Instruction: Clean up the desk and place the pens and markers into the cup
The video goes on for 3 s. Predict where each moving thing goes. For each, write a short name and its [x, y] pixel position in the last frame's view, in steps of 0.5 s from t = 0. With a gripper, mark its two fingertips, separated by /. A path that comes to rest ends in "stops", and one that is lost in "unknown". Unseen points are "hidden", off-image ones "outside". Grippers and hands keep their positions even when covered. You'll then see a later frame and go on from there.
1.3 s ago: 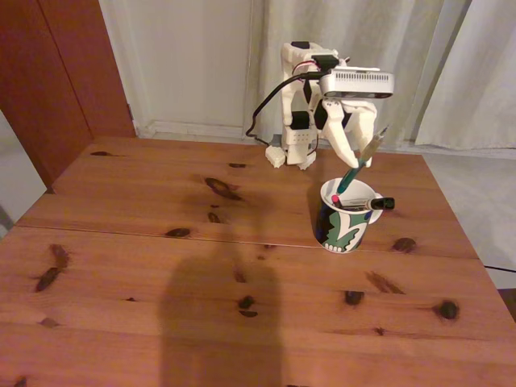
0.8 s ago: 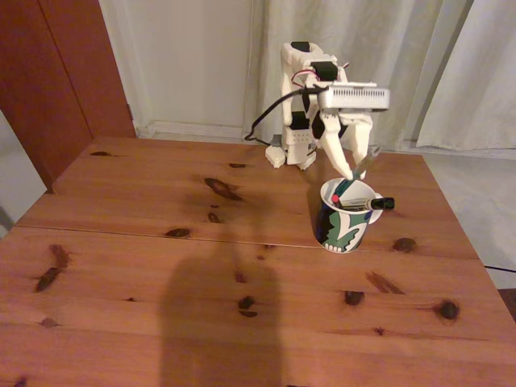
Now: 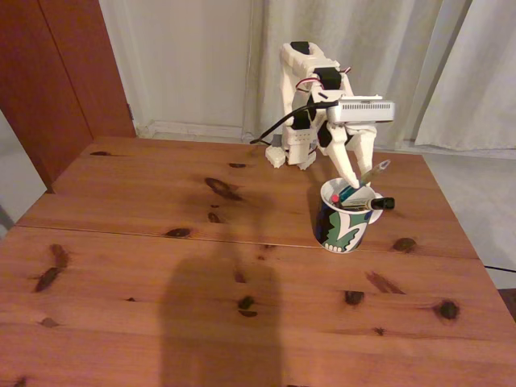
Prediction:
teal and clear pen: [361, 182] [360, 207] stops
gripper: [368, 186]/[364, 186] [368, 186]/[360, 187] [346, 170]/[345, 170] [300, 199]/[300, 199] [293, 198]/[292, 198] [292, 193]/[292, 193] [292, 193]/[292, 193]

